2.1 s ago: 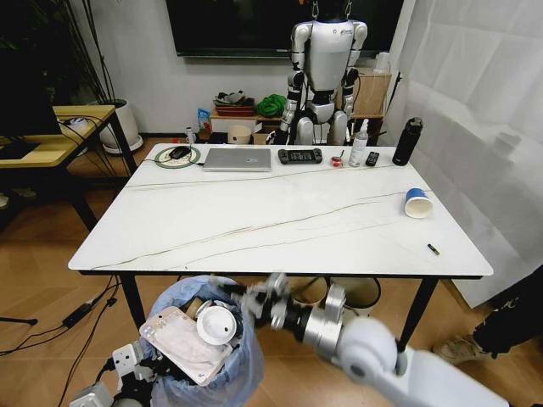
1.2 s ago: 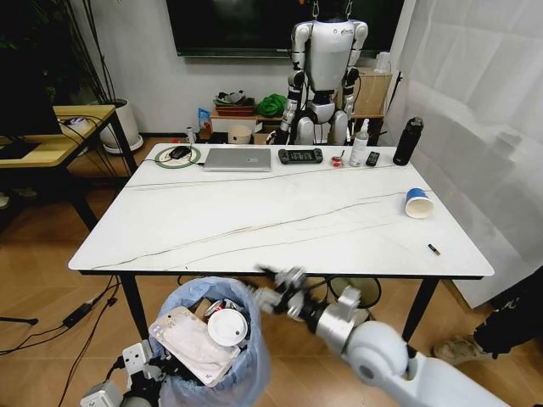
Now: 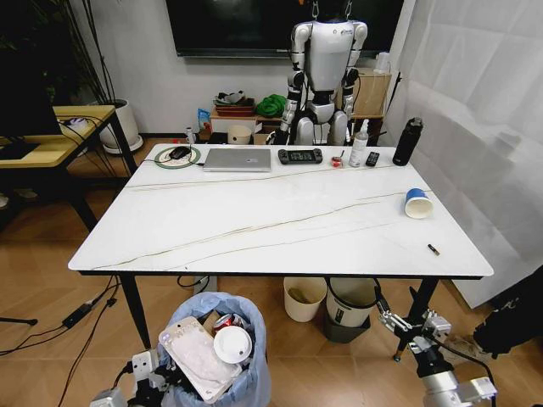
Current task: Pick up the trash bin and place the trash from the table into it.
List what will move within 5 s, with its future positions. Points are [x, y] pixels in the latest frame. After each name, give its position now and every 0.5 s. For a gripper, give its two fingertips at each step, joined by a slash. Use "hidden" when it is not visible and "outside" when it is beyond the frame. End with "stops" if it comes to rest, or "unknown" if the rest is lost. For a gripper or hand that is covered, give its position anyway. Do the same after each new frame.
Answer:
trash bin with blue liner: [216, 356] [217, 357] [220, 357] [223, 358] [223, 358] [224, 358] [221, 358] [211, 358] [202, 355] [205, 353] [205, 351]
small black battery: [434, 249] [434, 249] [427, 249] [421, 249] [409, 249] [396, 249] [387, 249] stops
blue paper cup: [417, 203] [417, 203] [412, 203] [407, 203] [397, 203] [385, 203] [377, 203] stops
robot's left gripper: [179, 344]/[179, 344] [180, 345]/[180, 345] [184, 346]/[184, 346] [184, 347]/[185, 347] [185, 347]/[185, 347] [186, 347]/[186, 347] [184, 349]/[184, 349] [173, 350]/[174, 350] [161, 350]/[161, 350] [165, 347]/[165, 347] [165, 345]/[165, 345]
robot's right gripper: [409, 290]/[379, 291] [409, 288]/[380, 289] [409, 287]/[381, 288] [410, 285]/[383, 285] [412, 285]/[385, 285] [414, 283]/[387, 284] [420, 277]/[394, 278] [418, 252]/[395, 256] [400, 236]/[377, 239] [394, 244]/[374, 249] [389, 250]/[382, 252]

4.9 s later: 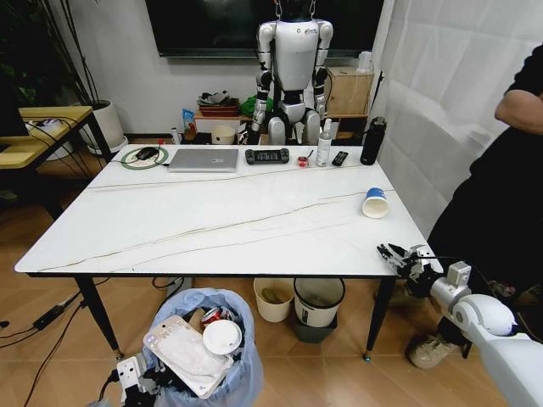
trash bin with blue liner: [204, 352] [206, 350] [204, 348] [206, 348] [213, 347] [214, 344] [221, 341] [229, 337] stops
small black battery: [386, 249] [383, 252] [313, 243] [238, 265] [217, 286] hidden hidden hidden hidden hidden hidden
robot's left gripper: [164, 346]/[164, 346] [165, 344]/[165, 343] [165, 342]/[166, 341] [164, 339]/[165, 339] [174, 336]/[174, 336] [172, 333]/[173, 333] [182, 325]/[182, 325] [197, 313]/[197, 313] stops
robot's right gripper: [390, 247]/[378, 251] [385, 254]/[385, 254] [319, 234]/[319, 234] [228, 272]/[227, 272] [222, 294]/[222, 294] [229, 275]/[221, 290] [325, 199]/[301, 207] [387, 199]/[360, 201] [396, 203]/[370, 205] [400, 208]/[381, 210] [392, 208]/[388, 208]

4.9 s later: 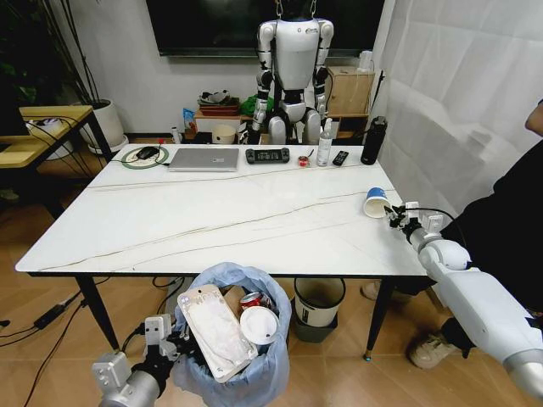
trash bin with blue liner: [232, 334] [230, 334] [228, 335] [226, 335] [227, 335] [226, 336] [223, 339] [221, 341] [220, 344] [219, 348] [218, 351]
blue paper cup: [377, 203] [333, 222] [290, 240] [246, 258] [243, 291] [241, 307] [238, 313] [236, 318] [235, 323] [234, 328] [232, 332]
robot's left gripper: [197, 311]/[197, 311] [198, 313]/[198, 313] [196, 312]/[196, 312] [189, 313]/[190, 313] [190, 314]/[190, 314] [190, 311]/[190, 311] [189, 312]/[189, 312] [188, 320]/[188, 320] [188, 323]/[188, 323] [188, 322]/[188, 322] [186, 335]/[186, 335]
robot's right gripper: [393, 208]/[386, 208] [383, 204]/[383, 204] [339, 202]/[339, 202] [268, 261]/[268, 261] [256, 290]/[255, 290] [273, 285]/[261, 301] [296, 274]/[274, 300] [393, 246]/[367, 258] [456, 293]/[422, 293] [462, 297]/[428, 297] [461, 296]/[427, 296]

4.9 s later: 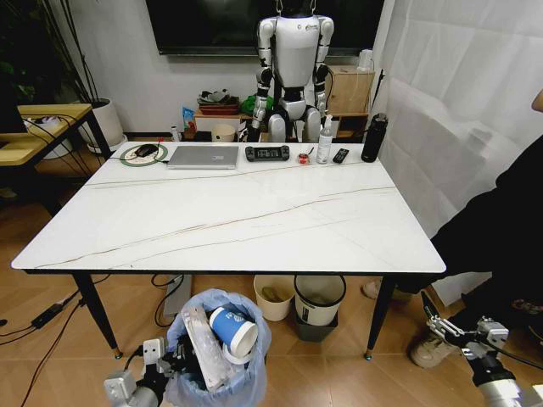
trash bin with blue liner: [219, 350] [214, 353] [210, 356] [206, 358] [203, 361] [200, 362] [196, 367] [192, 369] [188, 367] [184, 366] [183, 368]
blue paper cup: [233, 332] [229, 335] [224, 338] [220, 341] [217, 344] [213, 345] [208, 351] [203, 354] [199, 352] stops
robot's left gripper: [186, 332]/[186, 332] [182, 346]/[182, 346] [171, 352]/[172, 352] [174, 349]/[174, 349] [171, 354]/[171, 354] [169, 355]/[170, 355] [169, 360]/[169, 360] [162, 368]/[163, 368] [159, 364]/[159, 364] [155, 365]/[155, 365] [154, 366]/[156, 365]

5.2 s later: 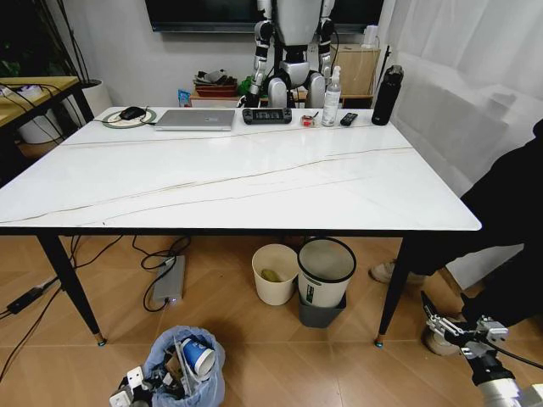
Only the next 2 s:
robot's left gripper: [151, 368]/[158, 364] [128, 375]/[145, 367] [132, 319]/[166, 317] [147, 301]/[183, 304] [147, 302]/[182, 305]

